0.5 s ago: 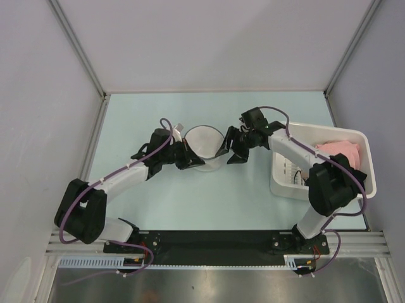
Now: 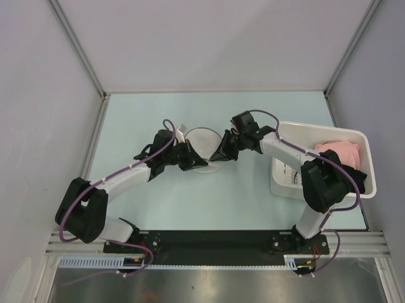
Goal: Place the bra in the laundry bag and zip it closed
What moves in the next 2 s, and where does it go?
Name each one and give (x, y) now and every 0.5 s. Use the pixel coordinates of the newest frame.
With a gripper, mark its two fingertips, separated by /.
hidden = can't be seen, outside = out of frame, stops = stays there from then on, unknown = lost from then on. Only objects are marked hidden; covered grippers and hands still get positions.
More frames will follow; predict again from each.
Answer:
robot's left gripper: (207, 164)/(207, 164) (188, 158)/(188, 158) (183, 154)/(193, 154) (187, 186)/(200, 192) (187, 190)/(193, 195)
robot's right gripper: (212, 159)/(212, 159) (216, 157)/(216, 157) (215, 151)/(231, 154) (221, 196)/(236, 191) (233, 201)/(244, 202)

